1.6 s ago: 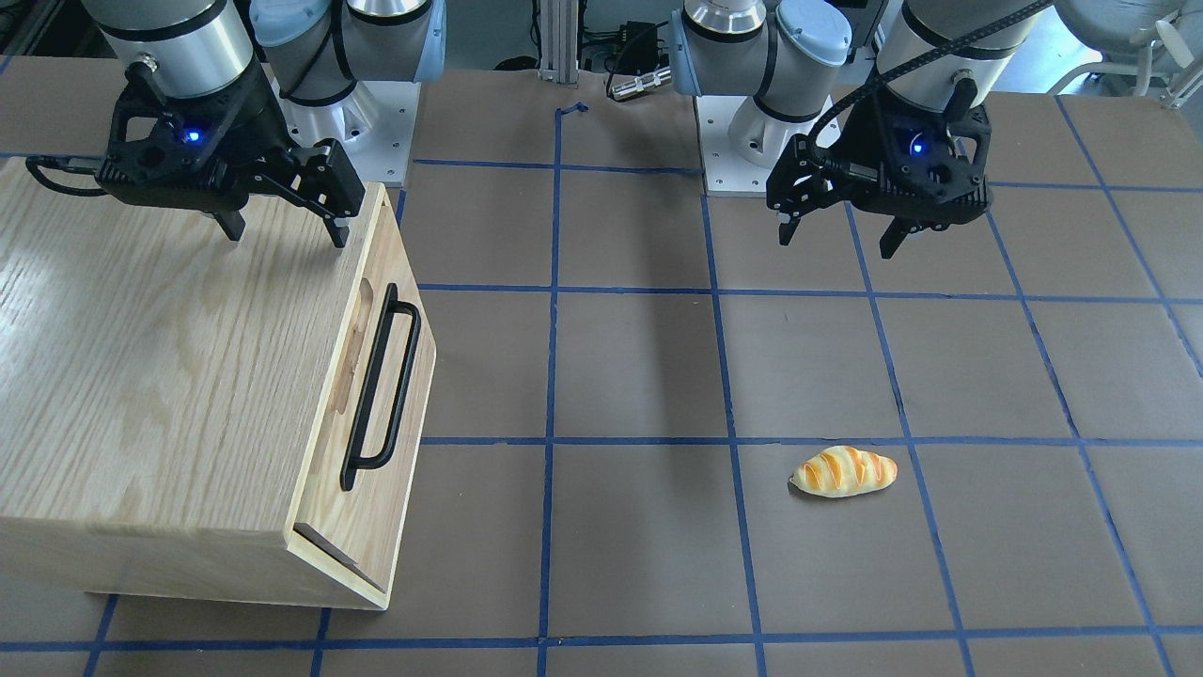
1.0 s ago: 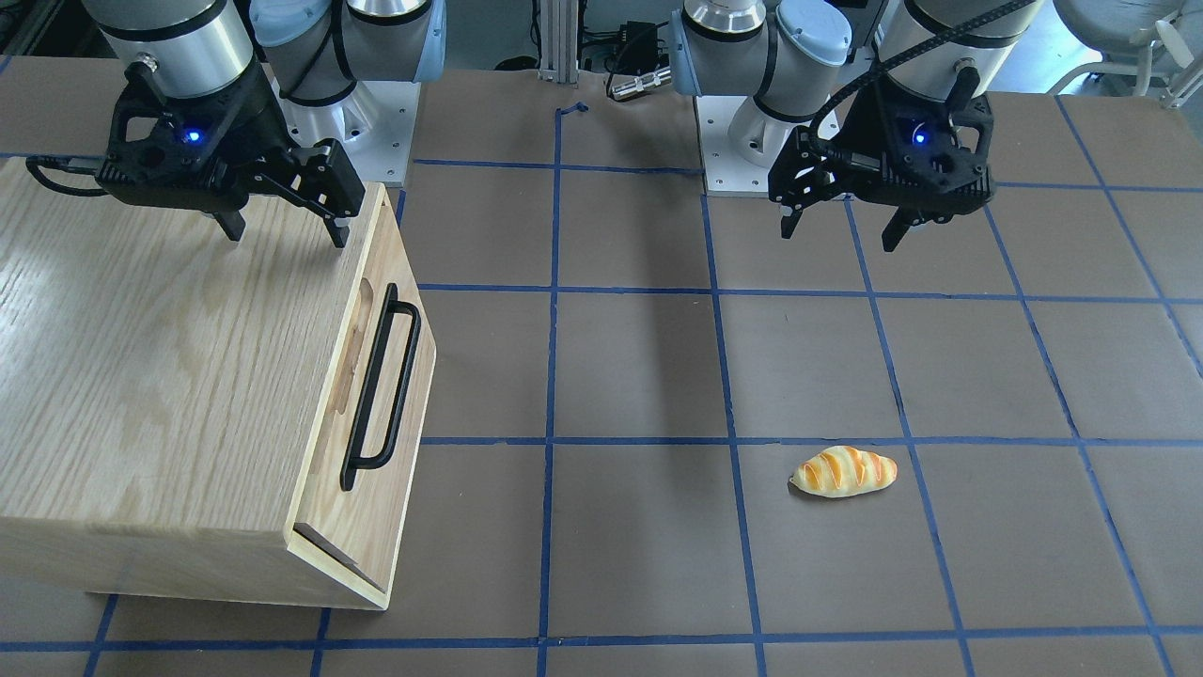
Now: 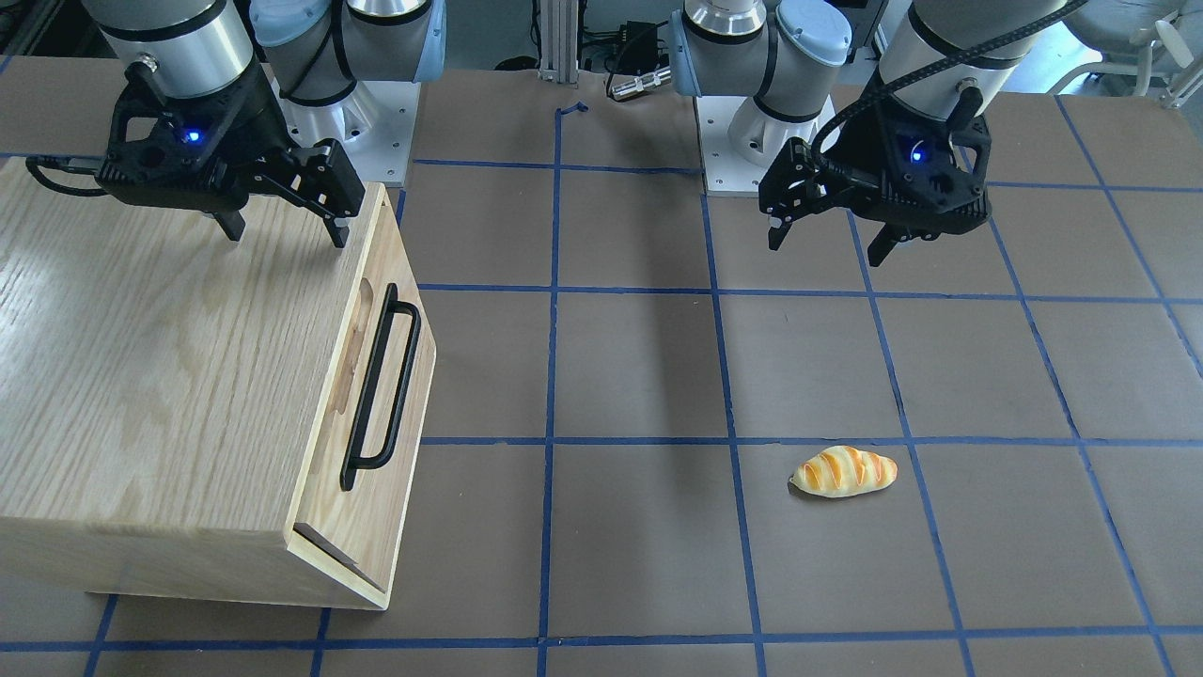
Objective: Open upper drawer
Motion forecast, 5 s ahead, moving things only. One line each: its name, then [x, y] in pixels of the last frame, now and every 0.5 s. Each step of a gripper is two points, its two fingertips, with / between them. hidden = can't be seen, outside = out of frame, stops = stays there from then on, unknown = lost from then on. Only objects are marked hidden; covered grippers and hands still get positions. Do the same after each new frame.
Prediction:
robot's left gripper: [866, 259]/[775, 244] [863, 264]/[773, 250] [816, 279]/[725, 271] [732, 305]/[640, 296] [660, 332]/[569, 321] [605, 360]/[511, 353] [553, 366]/[457, 364] [524, 377]/[430, 374] [501, 373]/[407, 370] [486, 367]/[393, 363] [484, 369]/[391, 365]

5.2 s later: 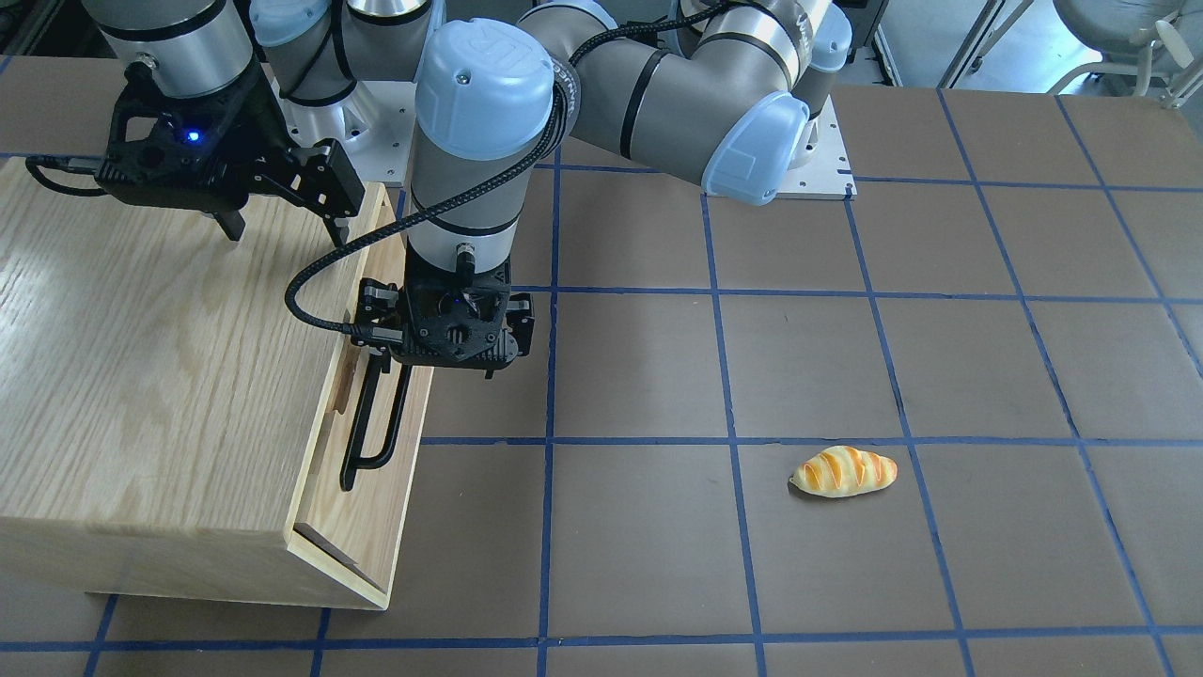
wooden upper drawer with black handle: [267, 393] [267, 393] [268, 393] [282, 393] [298, 393] [321, 393] [348, 393] [376, 393] [396, 393] [414, 393] [426, 394]
robot's left gripper: [484, 370]/[392, 366] [485, 375]/[394, 372] [494, 380]/[403, 376] [511, 385]/[420, 381] [524, 390]/[434, 386] [548, 395]/[456, 392] [572, 402]/[480, 401] [607, 409]/[515, 411] [628, 412]/[536, 415] [644, 416]/[553, 420] [668, 420]/[576, 423]

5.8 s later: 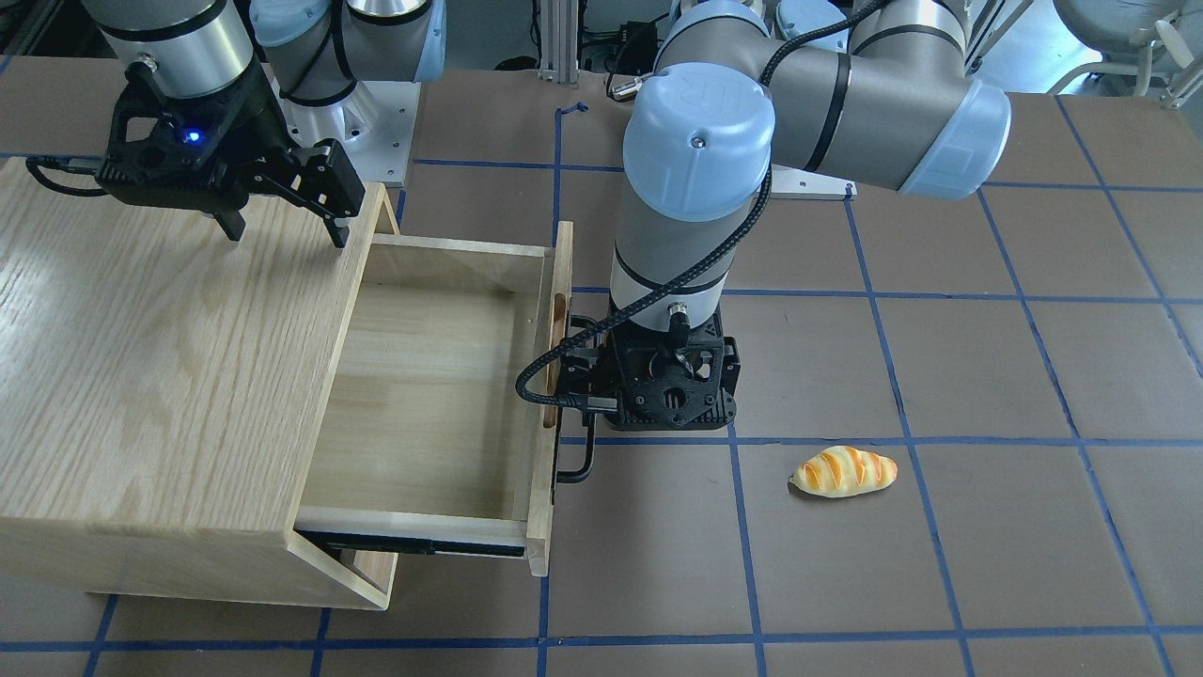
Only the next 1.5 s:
robot's left gripper: [683, 415]/[590, 418] [710, 390]/[615, 393] [839, 378]/[738, 381] [936, 344]/[839, 345]

